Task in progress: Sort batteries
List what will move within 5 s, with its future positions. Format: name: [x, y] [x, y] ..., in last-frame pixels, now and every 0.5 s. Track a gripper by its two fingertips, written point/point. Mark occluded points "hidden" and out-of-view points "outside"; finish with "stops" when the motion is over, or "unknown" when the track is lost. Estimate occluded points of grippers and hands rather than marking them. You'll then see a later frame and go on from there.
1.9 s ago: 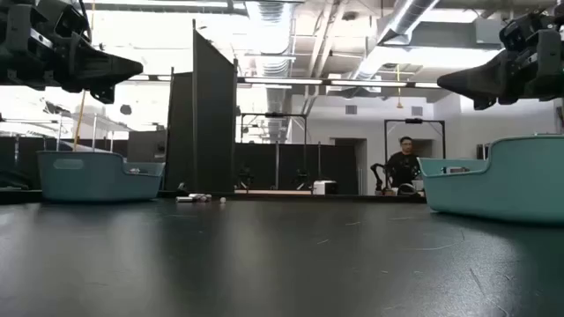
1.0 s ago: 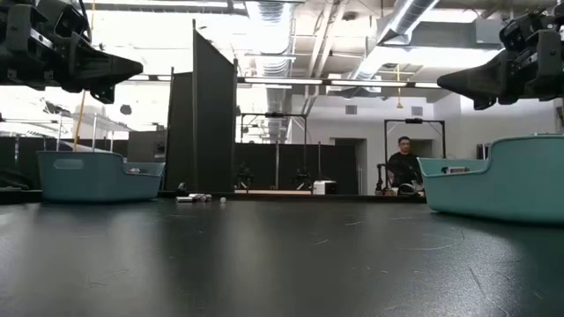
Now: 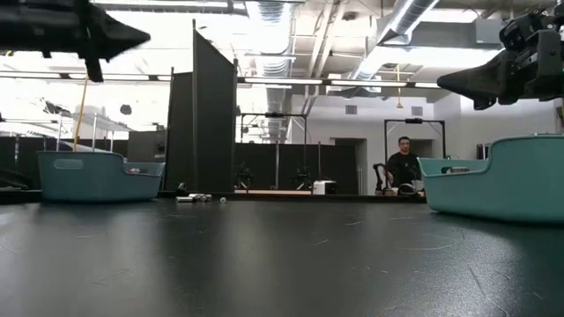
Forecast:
small silver battery: [223, 200] [223, 200] [223, 200] [223, 200] [223, 200] [223, 200] [223, 200] [225, 200] [227, 200] [241, 188] [213, 144]
left gripper: [150, 37]/[150, 37] [202, 93]/[207, 92] [241, 142]/[250, 140] [229, 162]/[240, 159] [217, 181]/[229, 179] [216, 191]/[230, 189] [216, 200]/[231, 199] [220, 202]/[230, 202] [224, 203]/[229, 203] [239, 191]/[244, 190] [211, 146]/[216, 146]
right gripper: [438, 82]/[438, 82] [439, 67]/[439, 67] [440, 56]/[440, 56] [439, 60]/[440, 58] stops

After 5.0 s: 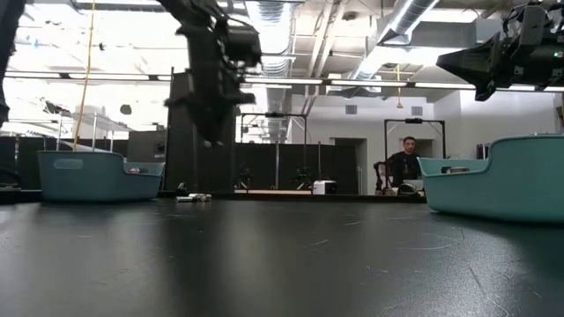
small silver battery: [213, 144] [144, 130] [119, 148] hidden hidden hidden hidden hidden hidden hidden hidden
left gripper: [211, 146]/[216, 146] [142, 132]/[146, 132] [115, 151]/[121, 152] [144, 129]/[152, 128] [173, 107]/[184, 105] [196, 119]/[208, 116] [211, 129]/[223, 128] [219, 127]/[231, 125] stops
right gripper: [436, 63]/[439, 59] [436, 63]/[439, 58] [436, 63]/[439, 58] [442, 46]/[445, 42] [447, 30]/[451, 25] [448, 28]/[458, 15] outside outside outside outside outside

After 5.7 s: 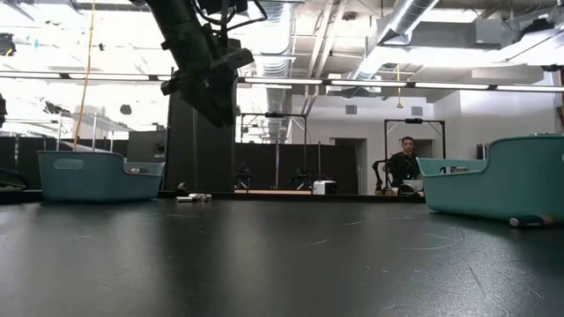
black and copper battery: hidden hidden hidden [507, 53] [499, 101] hidden hidden hidden hidden hidden hidden
left gripper: [219, 127]/[231, 125] [219, 127]/[231, 125] [219, 126]/[232, 124] [219, 125]/[232, 123] [219, 125]/[232, 123] [219, 125]/[232, 123] [218, 126]/[230, 124] [208, 139]/[221, 138] [192, 167]/[204, 170] [183, 188]/[196, 190] [182, 193]/[194, 195]
right gripper: outside outside outside [514, 61]/[523, 62] [505, 107]/[514, 107] [487, 105]/[502, 103] [470, 78]/[484, 75] [462, 33]/[467, 33] [461, 20]/[464, 23] [450, 34]/[455, 39] [413, 52]/[418, 56]

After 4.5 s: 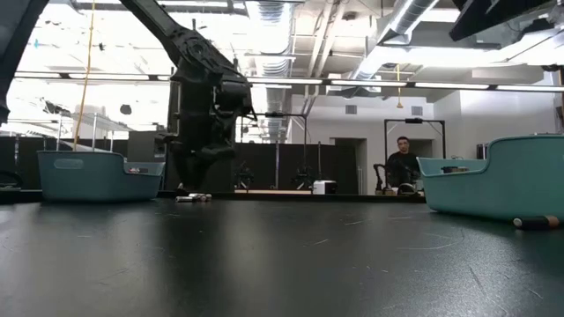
small silver battery: [184, 199] [184, 199] [184, 199] [186, 199] [190, 200] [192, 175] [149, 138] [123, 153] hidden hidden hidden
left gripper: [183, 188]/[196, 190] [182, 193]/[194, 195] [180, 197]/[193, 198] [182, 201]/[192, 203] [187, 202]/[191, 203] [190, 178]/[193, 179] [145, 140]/[148, 141] [120, 154]/[125, 155] [156, 144]/[169, 143] [198, 131]/[211, 127] [207, 127]/[221, 122]
right gripper: [450, 34]/[455, 39] [413, 52]/[418, 56] [404, 42]/[408, 48] [404, 42]/[408, 48] [404, 42]/[408, 48] [404, 42]/[408, 48] [403, 42]/[407, 47] [402, 39]/[407, 44] [396, 44]/[403, 49] [470, 70]/[518, 66] [498, 137]/[557, 137]

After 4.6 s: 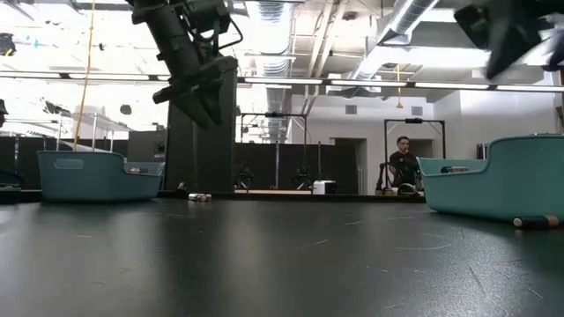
black and copper battery: hidden hidden hidden hidden hidden hidden hidden hidden hidden [543, 228] [520, 226]
right gripper: [489, 77]/[547, 70] [500, 152]/[559, 153] outside outside outside outside outside outside outside outside outside

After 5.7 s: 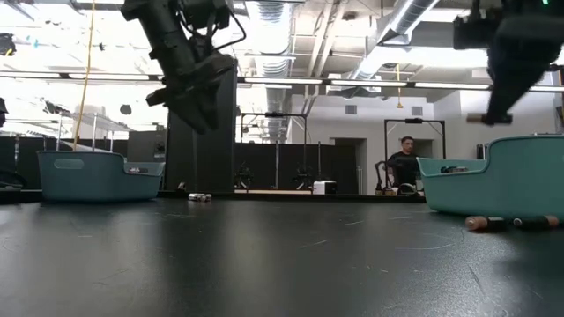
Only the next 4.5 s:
black and copper battery: [487, 224] [498, 224] [508, 225] stops
left gripper: [201, 134]/[215, 129] [200, 139]/[214, 134] [204, 139]/[218, 135] [209, 138]/[222, 132] [210, 138]/[223, 132] stops
right gripper: [487, 123]/[495, 123] [484, 131]/[495, 129] [500, 88]/[507, 89] outside outside outside outside outside [478, 104]/[487, 104] [461, 88]/[481, 83]

